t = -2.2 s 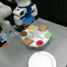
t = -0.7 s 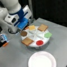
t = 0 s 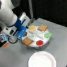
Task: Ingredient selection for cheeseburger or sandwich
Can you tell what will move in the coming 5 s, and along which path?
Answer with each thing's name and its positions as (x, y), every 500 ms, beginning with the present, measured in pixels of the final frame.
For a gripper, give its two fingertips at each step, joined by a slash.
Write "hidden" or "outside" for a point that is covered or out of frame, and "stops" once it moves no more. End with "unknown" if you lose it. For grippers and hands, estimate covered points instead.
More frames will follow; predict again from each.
gripper: (21, 37)/(27, 29) (22, 40)/(27, 32) (21, 42)/(26, 34) (22, 45)/(26, 37) (22, 46)/(26, 38) (24, 46)/(27, 38) (23, 46)/(26, 38) (23, 46)/(26, 38) (24, 46)/(26, 38) (24, 45)/(26, 39) (25, 42)/(26, 41)

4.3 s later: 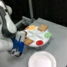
bread slice: (28, 42) (28, 42) (28, 42) (27, 41) (26, 40) (28, 43) (35, 49) (40, 52) (44, 55) (46, 57) (45, 58)
gripper: (24, 46)/(26, 38) (25, 43)/(25, 40) (25, 42)/(26, 41) (24, 41)/(24, 40) (23, 40)/(23, 38) (25, 43)/(25, 42) (31, 49)/(32, 47) (37, 52)/(38, 51) (44, 56)/(44, 55) (43, 57)/(44, 56) (42, 59)/(42, 57)

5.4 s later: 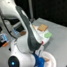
bread slice: (44, 59) (44, 61) (45, 62) (45, 63) stops
gripper: (41, 60)/(42, 58) (42, 59)/(43, 58) (42, 62)/(44, 55) (41, 64)/(44, 54) (36, 64)/(40, 53) (30, 60)/(34, 49) (24, 53)/(31, 44) (24, 42)/(30, 34) (24, 38)/(30, 31) (26, 36)/(32, 30) (28, 35)/(34, 29)

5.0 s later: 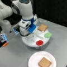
gripper: (28, 35)/(34, 29) (30, 34)/(35, 29) (32, 35)/(36, 30) (33, 35)/(37, 30) (33, 36)/(38, 30) (33, 36)/(38, 30) (33, 36)/(38, 31) (34, 37)/(38, 31) (34, 37)/(39, 32) (34, 38)/(39, 32) (34, 38)/(38, 33)

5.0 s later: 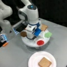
bread slice: (43, 28) (40, 27) hidden (32, 27) stops
brown burger patty: (24, 34) (23, 37) (24, 39) (26, 41) (27, 42) stops
yellow cheese slice: hidden (29, 29) (26, 31) (25, 33) (24, 34) stops
green lettuce leaf: (48, 35) (48, 32) (46, 30) (43, 28) (42, 28) hidden hidden hidden (42, 28) stops
red tomato slice: (41, 43) (44, 41) (46, 39) (47, 36) (48, 35) stops
gripper: (34, 38)/(38, 33) (35, 39)/(37, 33) (37, 39)/(36, 33) (38, 38)/(35, 33) (39, 38)/(35, 33) (39, 37)/(35, 33) (39, 33)/(34, 27) (35, 32)/(34, 26) (29, 31)/(33, 26) (23, 36)/(29, 30) (20, 38)/(27, 31)

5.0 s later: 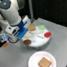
gripper: (20, 38)/(27, 31) (18, 43)/(23, 35) (20, 44)/(25, 36) (21, 46)/(26, 38) (22, 47)/(26, 39) (23, 47)/(27, 39) (24, 46)/(27, 38) (24, 45)/(27, 37) (24, 46)/(27, 38) (25, 45)/(28, 38) (25, 45)/(28, 37)

